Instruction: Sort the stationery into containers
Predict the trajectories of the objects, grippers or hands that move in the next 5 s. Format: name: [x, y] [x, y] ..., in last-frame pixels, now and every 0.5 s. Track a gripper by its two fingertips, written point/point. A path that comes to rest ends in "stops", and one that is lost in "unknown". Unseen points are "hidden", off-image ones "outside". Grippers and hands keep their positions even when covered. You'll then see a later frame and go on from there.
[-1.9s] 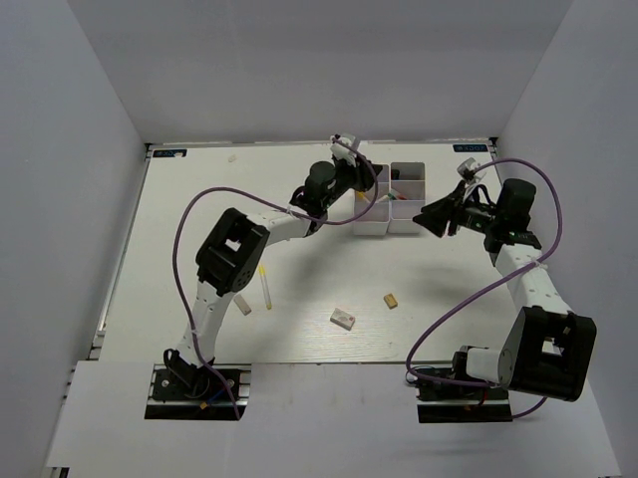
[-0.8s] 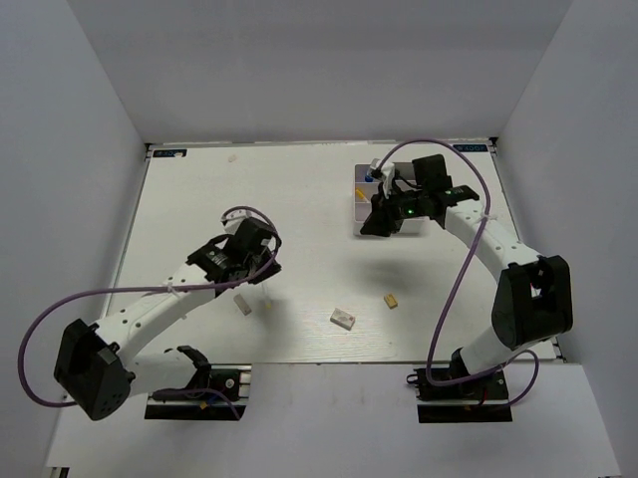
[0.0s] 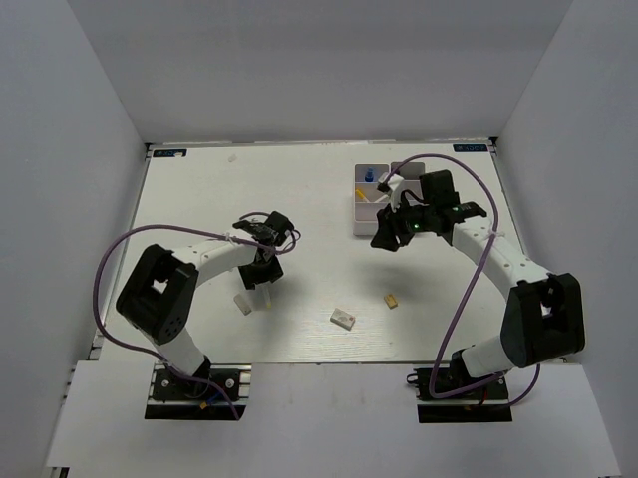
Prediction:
white marker with yellow cap: [265, 287] [269, 287] [278, 288] [327, 205] [361, 181] [373, 180] [376, 199] stops
robot's left gripper: [253, 286]/[269, 280] [258, 274]/[268, 270] [275, 270]/[277, 270] [324, 188]/[326, 188] [364, 157]/[365, 158] [372, 161]/[374, 162] [368, 164]/[379, 168] [332, 169]/[353, 173] [252, 268]/[278, 249] [230, 301]/[255, 279] [225, 321]/[250, 300]
robot's right gripper: [371, 243]/[378, 234] [376, 245]/[384, 236] [377, 248]/[394, 231] [415, 221]/[415, 221] [416, 225]/[416, 225] [415, 228]/[415, 228] [401, 239]/[418, 229] [389, 274]/[401, 260] [387, 307]/[400, 291] [389, 303]/[396, 295] [386, 290]/[389, 286]

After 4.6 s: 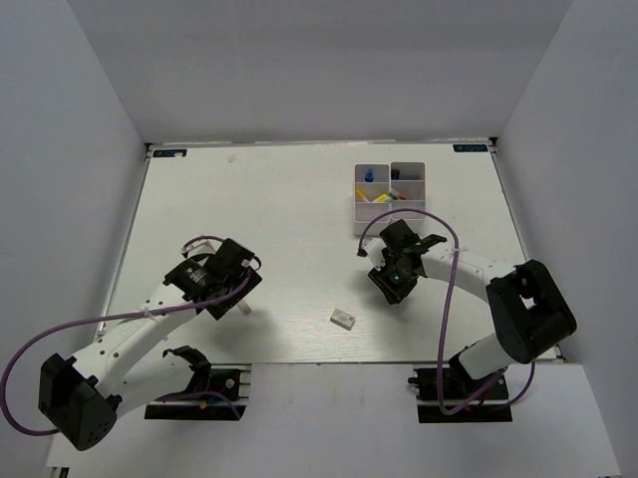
grey-white eraser: [242, 304] [242, 304] hidden hidden hidden hidden hidden hidden hidden [371, 210] [375, 216]
robot's left gripper: [229, 304]/[254, 282] [224, 322]/[249, 301] [226, 323]/[252, 303] [228, 323]/[253, 304] [229, 323]/[253, 305] [240, 304]/[251, 297] [263, 281]/[268, 278] [345, 200]/[350, 200] [373, 195]/[377, 196] [371, 205]/[375, 205] [366, 210]/[376, 211]
robot's right gripper: [389, 302]/[395, 295] [382, 277]/[385, 273] [370, 211]/[374, 206] [372, 209]/[377, 204] [369, 216]/[380, 205] [379, 237]/[391, 226] [383, 252]/[403, 236] [400, 260]/[400, 260] [407, 263]/[407, 263] stops

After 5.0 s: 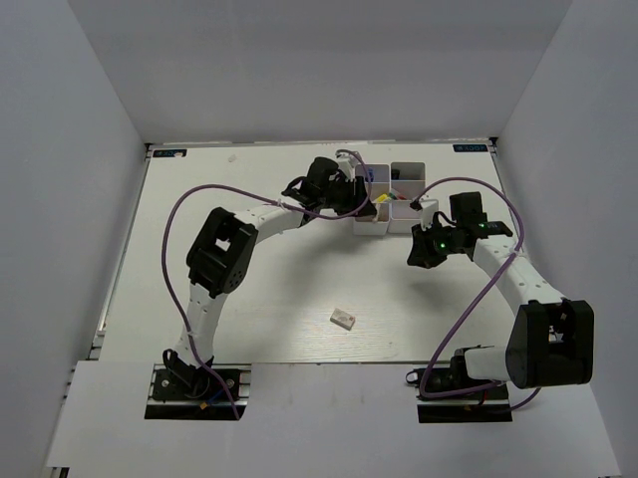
small white box with red mark: [343, 319] [343, 319] [343, 319] [343, 319] hidden hidden hidden hidden hidden hidden [399, 217]
robot's left gripper: [366, 210]/[376, 211] [367, 202]/[379, 204] [308, 220]/[334, 224] [256, 275]/[281, 266] [243, 289]/[268, 277] [242, 289]/[268, 277] [248, 286]/[273, 274] [251, 286]/[276, 275] [253, 285]/[278, 274] stops
robot's right gripper: [408, 261]/[409, 261] [401, 265]/[408, 260] [377, 290]/[381, 266] [344, 321]/[344, 301] [335, 327]/[341, 304] [341, 309]/[344, 300] [371, 207]/[379, 201] [389, 196]/[396, 190] [402, 196]/[409, 190] [404, 201]/[410, 195] [402, 206]/[414, 196]

